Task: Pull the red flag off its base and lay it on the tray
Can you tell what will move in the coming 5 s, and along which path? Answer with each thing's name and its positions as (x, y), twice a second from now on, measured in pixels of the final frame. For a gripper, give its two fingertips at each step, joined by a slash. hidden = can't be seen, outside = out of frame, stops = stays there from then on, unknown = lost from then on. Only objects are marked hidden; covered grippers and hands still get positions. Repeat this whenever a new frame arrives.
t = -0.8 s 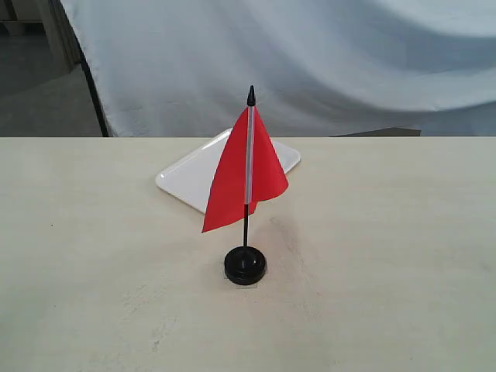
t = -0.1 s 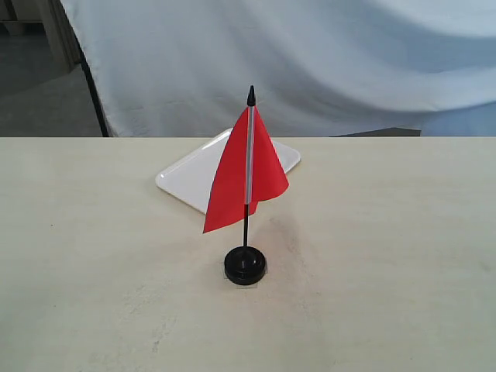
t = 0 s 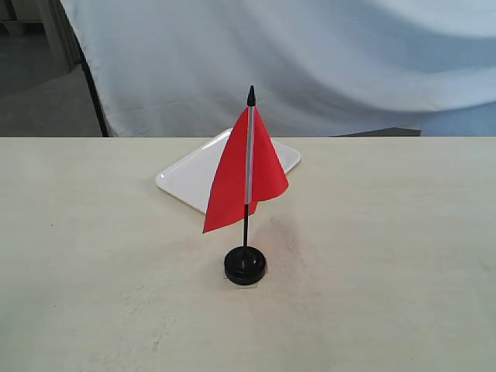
red flag on thin pole: (246, 170) (246, 170) (246, 170) (246, 170) (246, 170) (246, 170) (259, 151) (281, 120) (267, 122) (264, 149) (262, 156)
robot's right gripper: outside outside (351, 172)/(351, 172) (277, 243)/(277, 243) (260, 253)/(288, 218) (223, 250)/(249, 217) (230, 227)/(231, 226) (229, 121)/(230, 121) (212, 144)/(213, 145) (208, 151)/(221, 163) (192, 155)/(226, 177)

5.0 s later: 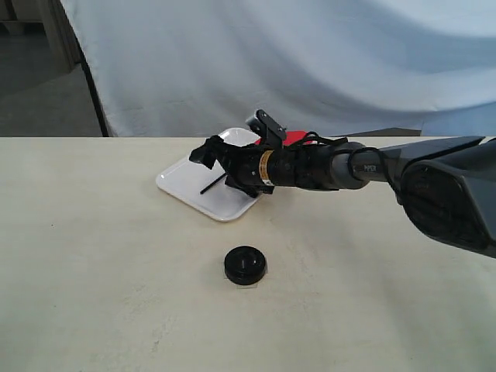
robot's right gripper: (192, 155)/(226, 177) (198, 134)/(223, 136) (324, 128)/(324, 128) outside outside outside outside outside outside stops

